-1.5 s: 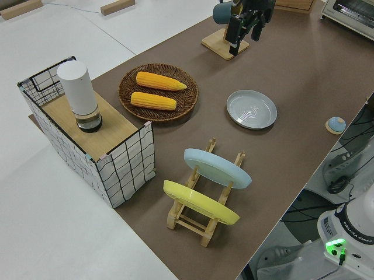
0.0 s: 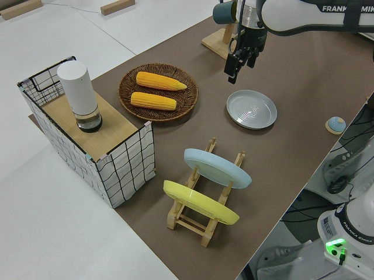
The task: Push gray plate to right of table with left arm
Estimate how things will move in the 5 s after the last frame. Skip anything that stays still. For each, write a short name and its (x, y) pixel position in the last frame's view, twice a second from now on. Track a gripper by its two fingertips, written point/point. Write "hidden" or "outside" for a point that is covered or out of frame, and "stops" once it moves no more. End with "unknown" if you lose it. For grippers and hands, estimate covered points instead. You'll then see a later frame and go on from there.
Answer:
gray plate: (252, 110) (252, 110) (252, 110) (252, 110) (252, 110) (253, 109) (258, 108) (270, 98) (286, 81) (298, 70) (307, 61)
black robot gripper: (231, 83)/(250, 67) (234, 104)/(252, 88) (236, 123)/(253, 108) (238, 126)/(250, 114) (240, 129)/(248, 119) (242, 130)/(247, 124) (247, 125)/(250, 121) (259, 112)/(262, 109) (278, 94)/(280, 92) (291, 82)/(293, 80) (301, 73)/(303, 71)

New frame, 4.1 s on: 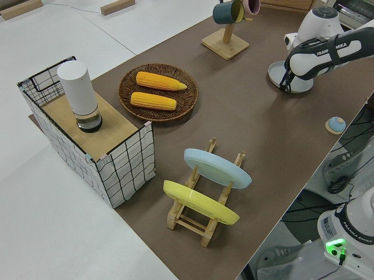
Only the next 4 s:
gray plate: (290, 77) (300, 67) (309, 59) (314, 56) stops
black robot gripper: (283, 89)/(285, 87) (293, 80)/(295, 77) (303, 72)/(305, 69) (307, 69)/(310, 64) (304, 70)/(313, 60) (295, 67)/(307, 53) (277, 63)/(290, 49) (255, 64)/(272, 49) (234, 66)/(254, 50)

